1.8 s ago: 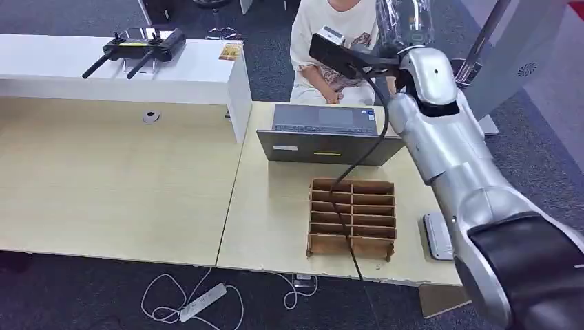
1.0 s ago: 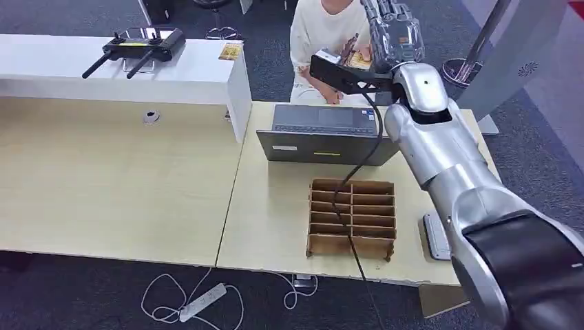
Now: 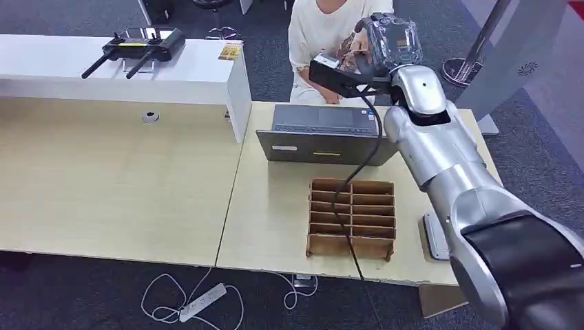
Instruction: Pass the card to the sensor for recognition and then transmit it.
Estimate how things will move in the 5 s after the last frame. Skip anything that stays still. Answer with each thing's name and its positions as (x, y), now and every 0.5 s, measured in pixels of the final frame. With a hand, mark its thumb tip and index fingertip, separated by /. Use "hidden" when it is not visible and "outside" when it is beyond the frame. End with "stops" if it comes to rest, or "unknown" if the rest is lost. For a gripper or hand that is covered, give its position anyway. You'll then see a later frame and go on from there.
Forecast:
yellow printed card: (357, 56) (358, 49) (360, 43) (366, 43) (373, 45) (401, 54) (466, 76) (516, 110) (530, 146) (522, 161) (513, 170)
robot hand: (360, 57)/(358, 27) (360, 51)/(362, 25) (361, 45)/(367, 23) (369, 45)/(378, 24) (379, 46)/(392, 25) (410, 51)/(424, 36) (478, 74)/(494, 63) (528, 107)/(547, 98) (543, 144)/(561, 135) (533, 158)/(551, 149) (523, 166)/(539, 157)
human hand on the left: (342, 95)/(337, 104) (342, 95)/(337, 104) (342, 95)/(337, 104) (342, 95)/(337, 104) (342, 95)/(337, 104) (342, 95)/(337, 104) (305, 92)/(293, 101) (300, 97)/(293, 104) (339, 99)/(335, 106) stops
human hand on the right: (357, 44)/(352, 52) (369, 69)/(369, 76) (381, 93)/(385, 99) (388, 104)/(394, 109) (393, 111)/(400, 115) stops

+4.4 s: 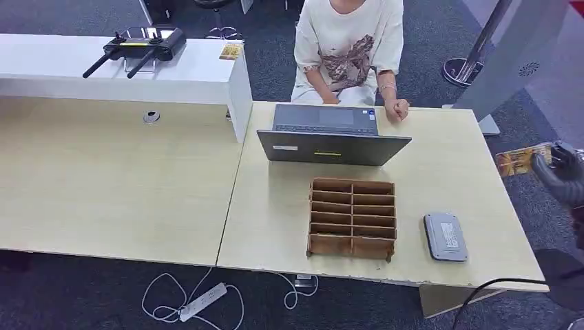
yellow printed card: (524, 160) (515, 168) (504, 175) (495, 182) (485, 200) (480, 204) (475, 208) (470, 208) (462, 211) (454, 217) (449, 221)
robot hand: (535, 157)/(554, 148) (525, 164)/(542, 155) (513, 171)/(527, 162) (505, 177)/(516, 168) (495, 195)/(504, 185) (489, 199)/(497, 188) (483, 203)/(490, 192) (478, 203)/(485, 192) (470, 206)/(477, 195) (461, 211)/(468, 201) (456, 215)/(463, 205)
human hand on the left: (339, 100)/(336, 107) (339, 100)/(336, 107) (339, 100)/(336, 107) (338, 100)/(334, 107) (296, 85)/(291, 91) (296, 82)/(292, 89) (297, 79)/(293, 86) (319, 93)/(310, 97) (329, 100)/(318, 103) stops
human hand on the right: (393, 113)/(400, 118) (393, 114)/(400, 118) (393, 114)/(400, 119) (393, 114)/(400, 119) (373, 88)/(376, 95) (371, 82)/(373, 89) (369, 77)/(371, 84) (364, 84)/(370, 91) (362, 88)/(370, 95) stops

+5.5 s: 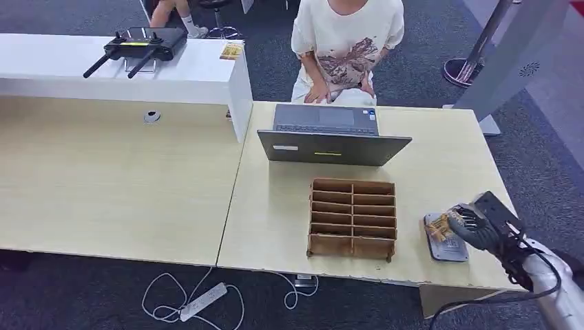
yellow printed card: (444, 225) (443, 226) (442, 227) (443, 230) (443, 232) (439, 223) (440, 210) (445, 185) (445, 148) (433, 102) (422, 85)
robot hand: (451, 219)/(457, 210) (448, 219)/(454, 211) (446, 220)/(451, 211) (446, 223)/(451, 215) (446, 225)/(451, 217) (445, 217)/(451, 208) (447, 204)/(454, 195) (454, 178)/(462, 169) (455, 141)/(465, 131) (443, 95)/(455, 82) (428, 81)/(438, 65)

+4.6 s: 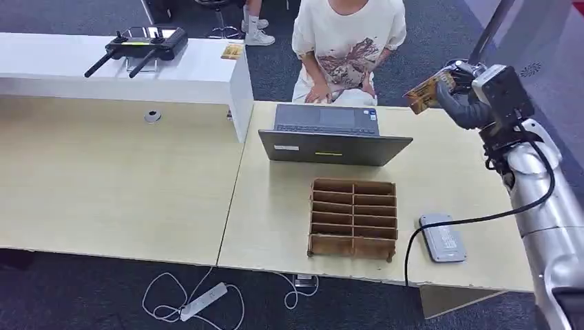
yellow printed card: (431, 92) (420, 83) (409, 73) (398, 64) (399, 68) (400, 70) (398, 69) (409, 118) (423, 137) stops
robot hand: (441, 86)/(453, 72) (425, 79)/(435, 64) (409, 73)/(417, 56) (393, 67)/(399, 47) (396, 70)/(401, 51) (399, 71)/(402, 54) (396, 78)/(404, 35) (402, 65)/(450, 7) (471, 95)/(510, 72) (492, 198)/(531, 172) (424, 246)/(469, 207)
human hand on the right: (361, 88)/(370, 96) (361, 88)/(370, 95) (361, 88)/(370, 95) (360, 88)/(370, 95) (378, 74)/(385, 79) (389, 67)/(395, 70) (391, 65)/(402, 69) (405, 116)/(417, 123) (412, 133)/(424, 137) stops

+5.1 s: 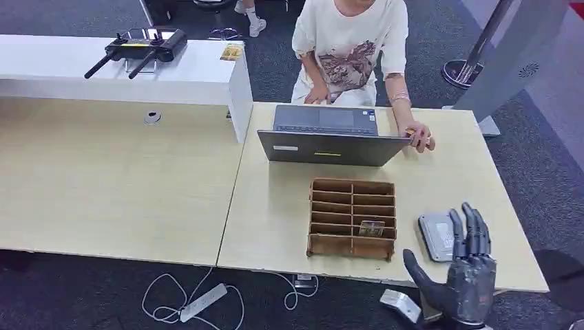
robot hand: (407, 252)/(453, 211) (388, 246)/(427, 202) (372, 247)/(402, 198) (367, 244)/(391, 197) (369, 235)/(386, 196) (371, 225)/(381, 196) (368, 225)/(376, 194) (364, 225)/(370, 193) (365, 229)/(373, 198) (370, 234)/(378, 206) (380, 239)/(384, 217)

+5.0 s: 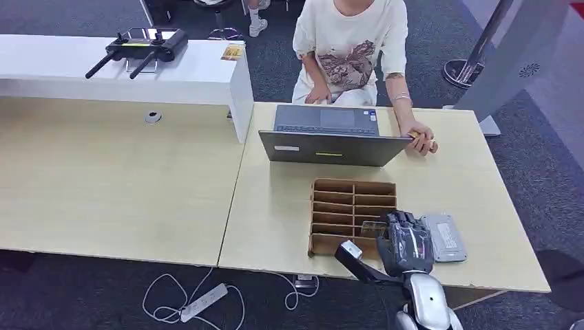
yellow printed card: (373, 230) (375, 232) (374, 235) (372, 235) (371, 234) (372, 234) (373, 234) (375, 232) (380, 225) (380, 218) (380, 213)
robot hand: (380, 239)/(384, 217) (383, 239)/(386, 224) (383, 240)/(386, 226) (381, 240)/(384, 226) (379, 239)/(382, 225) (379, 239)/(382, 226) (383, 240)/(385, 227) (386, 238)/(388, 225) (392, 231)/(394, 221) (392, 226)/(394, 216) (392, 222)/(394, 212)

